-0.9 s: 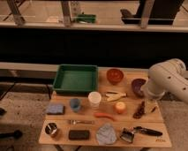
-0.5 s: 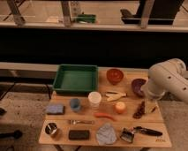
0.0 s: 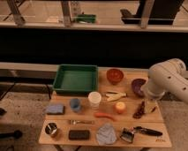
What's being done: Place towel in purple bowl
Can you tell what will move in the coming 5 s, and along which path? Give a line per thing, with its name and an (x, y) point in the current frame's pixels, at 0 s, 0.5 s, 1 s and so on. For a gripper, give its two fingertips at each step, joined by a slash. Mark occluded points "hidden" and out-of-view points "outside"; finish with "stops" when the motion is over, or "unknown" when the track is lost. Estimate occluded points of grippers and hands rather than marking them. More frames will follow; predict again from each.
robot's right gripper: (147, 110)/(141, 89) (147, 110)/(141, 89) (147, 110)/(141, 89) (147, 110)/(141, 89) (147, 110)/(141, 89) (137, 116)/(130, 94) (127, 121)/(119, 99) (121, 128)/(112, 106) (118, 134)/(108, 112) (117, 140)/(108, 117) (115, 143)/(106, 120)

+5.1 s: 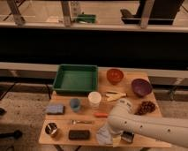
robot's right gripper: (115, 144)/(106, 121) (112, 143)/(105, 123) (110, 142)/(105, 125) (110, 138)/(108, 130) (111, 138)/(108, 125) (110, 135)/(106, 121) (111, 145)/(103, 120) (110, 145)/(102, 121) (110, 144)/(103, 121) stops

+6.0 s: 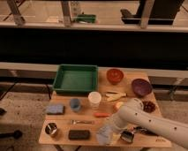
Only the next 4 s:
robot's right gripper: (111, 142)/(104, 120) (111, 142)/(105, 121) (111, 142)/(105, 121) (112, 142)/(105, 121) (112, 143)/(106, 121) (112, 141)/(106, 124) (110, 138)/(107, 127) (109, 132)/(108, 131) (109, 132)/(109, 131)

